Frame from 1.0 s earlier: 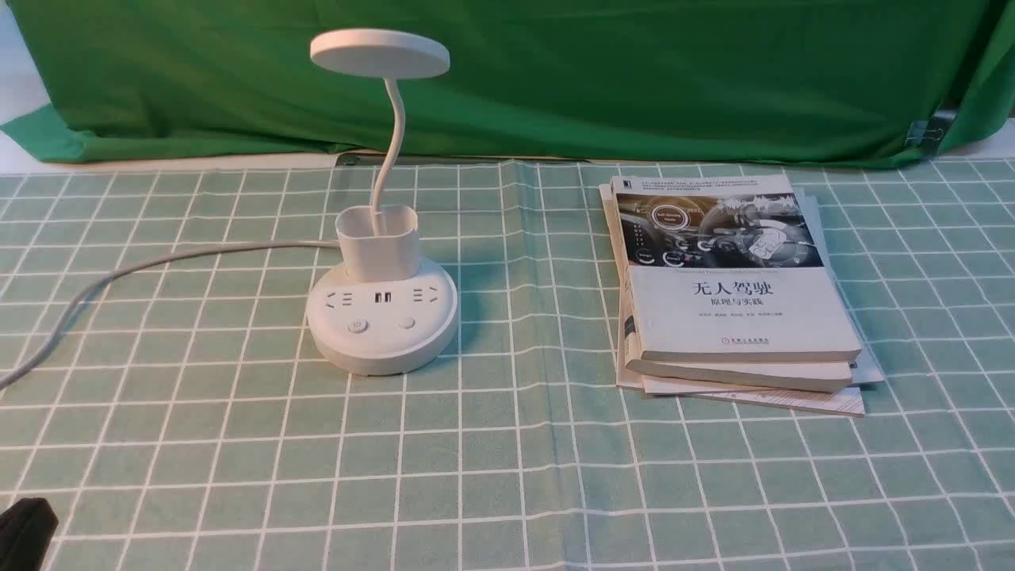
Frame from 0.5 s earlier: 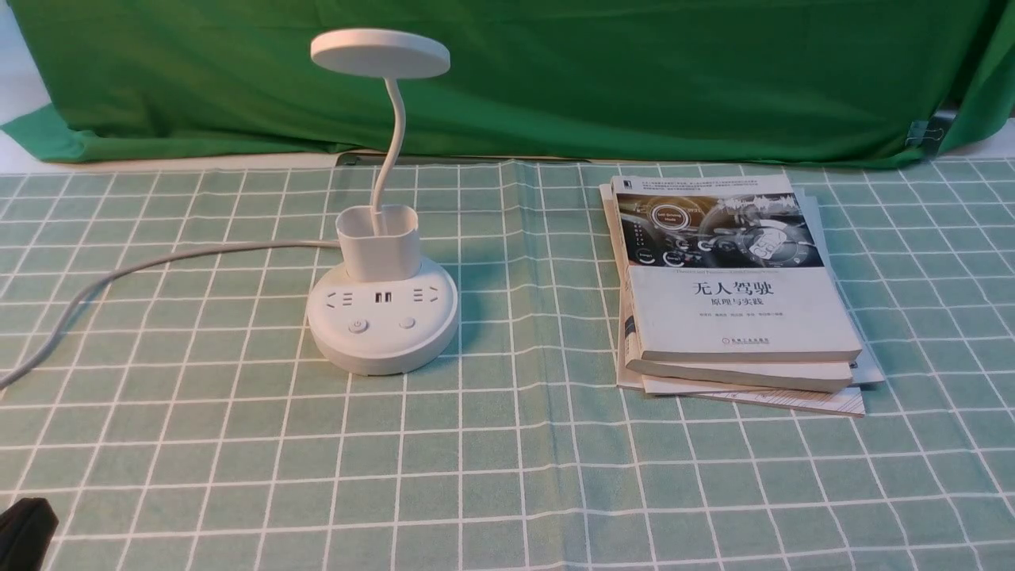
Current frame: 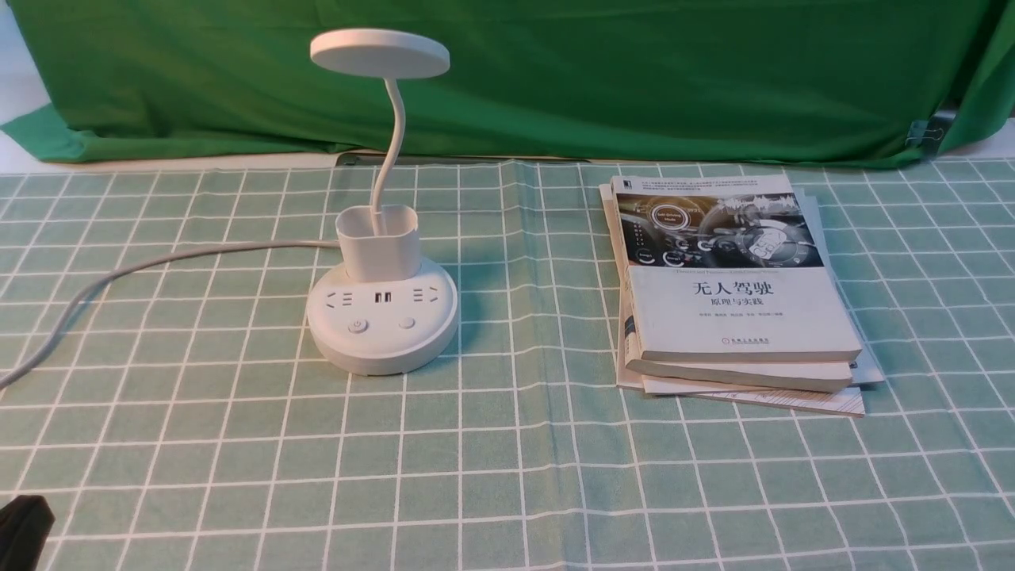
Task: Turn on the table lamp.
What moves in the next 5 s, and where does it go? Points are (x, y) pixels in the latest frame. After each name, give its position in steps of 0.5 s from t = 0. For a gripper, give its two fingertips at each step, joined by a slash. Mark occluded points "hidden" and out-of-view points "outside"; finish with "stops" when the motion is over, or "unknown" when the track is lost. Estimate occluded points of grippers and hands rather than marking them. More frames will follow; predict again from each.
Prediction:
robot's left gripper: (17, 513)/(18, 513) outside outside outside outside (275, 376)/(276, 376) (392, 302)/(392, 303) (410, 309)/(410, 309) (417, 321)/(417, 321) (380, 354)/(381, 354) (236, 367)/(236, 367)

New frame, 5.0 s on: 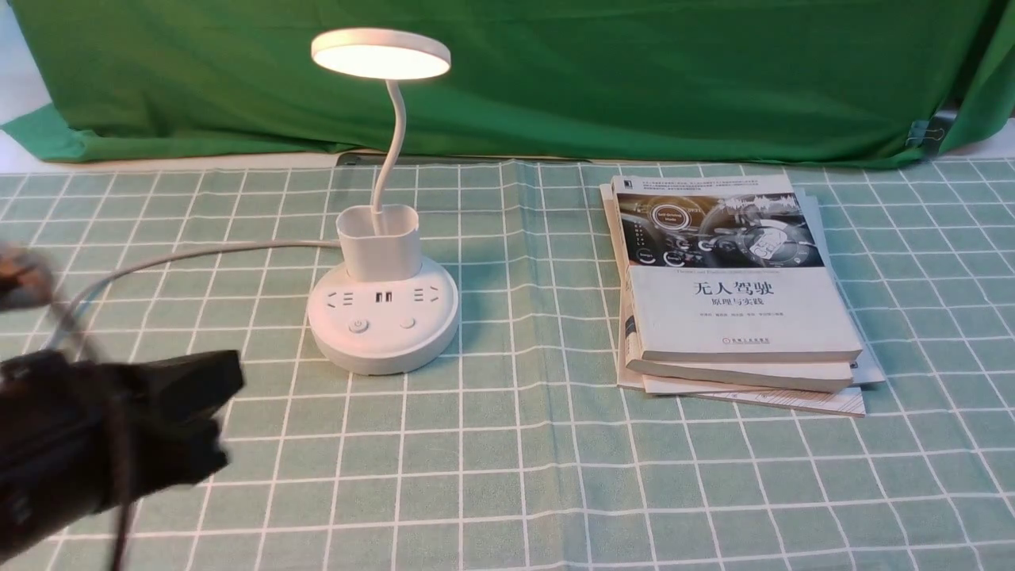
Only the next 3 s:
robot's left gripper: (236, 367)/(236, 367) (146, 440)/(147, 440) outside (2, 515)/(3, 515) stops

